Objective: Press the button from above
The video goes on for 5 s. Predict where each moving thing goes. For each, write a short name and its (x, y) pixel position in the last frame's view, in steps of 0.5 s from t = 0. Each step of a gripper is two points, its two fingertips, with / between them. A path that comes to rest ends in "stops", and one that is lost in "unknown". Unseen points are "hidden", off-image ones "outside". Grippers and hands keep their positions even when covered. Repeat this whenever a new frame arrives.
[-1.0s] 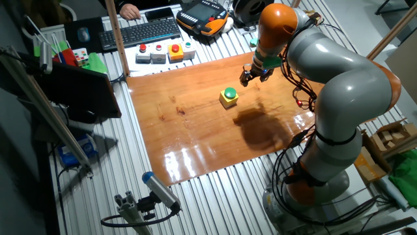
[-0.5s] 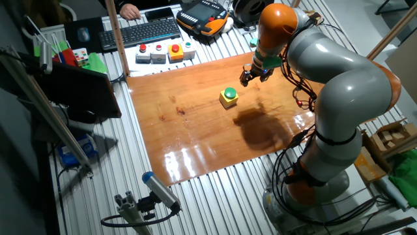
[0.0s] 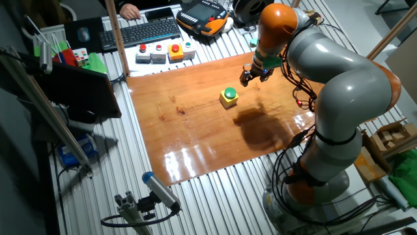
gripper: (244, 85)/(260, 80) (247, 86)/(257, 81) (250, 85)/(254, 83) (252, 84)/(252, 84) (252, 84)/(252, 84) (252, 84)/(252, 84) (252, 84)/(252, 84) (249, 83)/(249, 83) (238, 84)/(238, 84) (233, 87)/(233, 87) (229, 92)/(229, 92)

